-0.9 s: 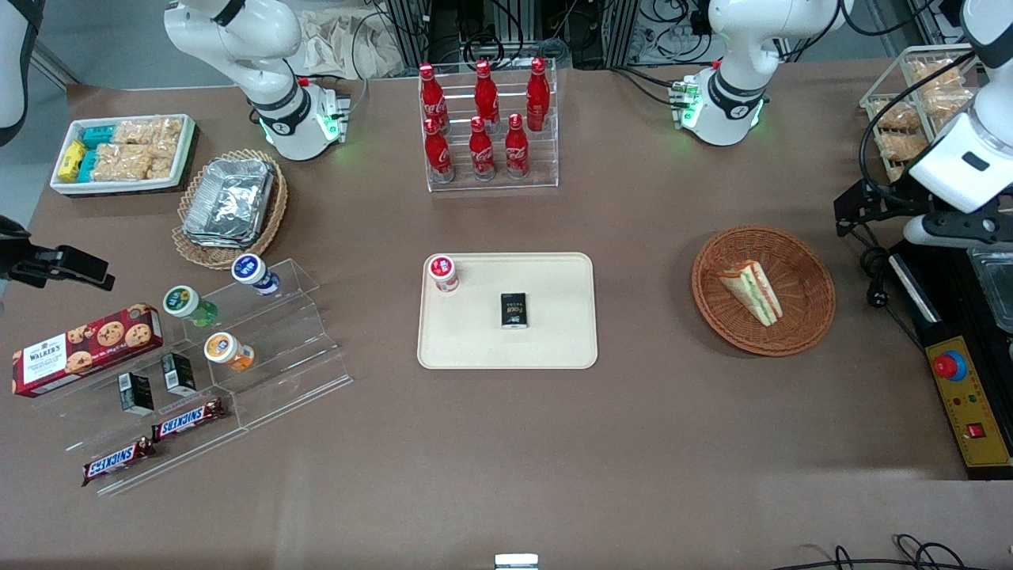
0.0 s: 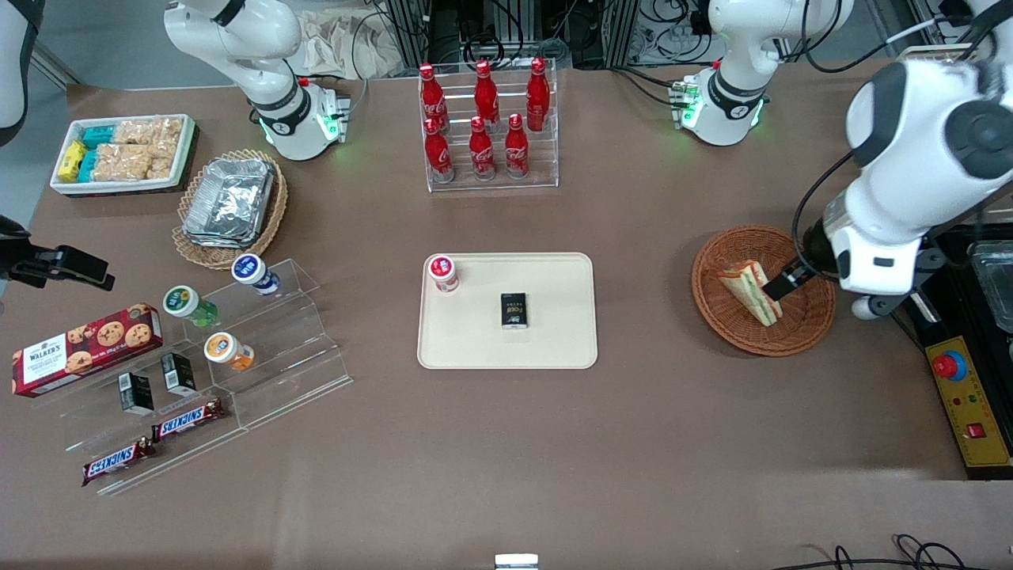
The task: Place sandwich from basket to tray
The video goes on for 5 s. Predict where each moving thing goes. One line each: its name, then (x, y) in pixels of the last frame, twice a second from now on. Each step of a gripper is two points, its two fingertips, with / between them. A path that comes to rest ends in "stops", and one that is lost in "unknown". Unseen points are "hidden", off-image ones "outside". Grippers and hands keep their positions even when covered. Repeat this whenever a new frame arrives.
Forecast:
triangular sandwich: (752, 291) (752, 291) (752, 291) (752, 291) (752, 294) (764, 292) (785, 268) (709, 272) (608, 307) (579, 327) (573, 327)
gripper: (772, 293)/(811, 261) (748, 298)/(774, 264) (748, 296)/(770, 263) (737, 302)/(758, 270) (739, 296)/(748, 283) (758, 286)/(764, 279) (779, 252)/(791, 247) (702, 249)/(712, 248) (601, 281)/(610, 280) (571, 312)/(578, 311) (563, 318)/(573, 317)

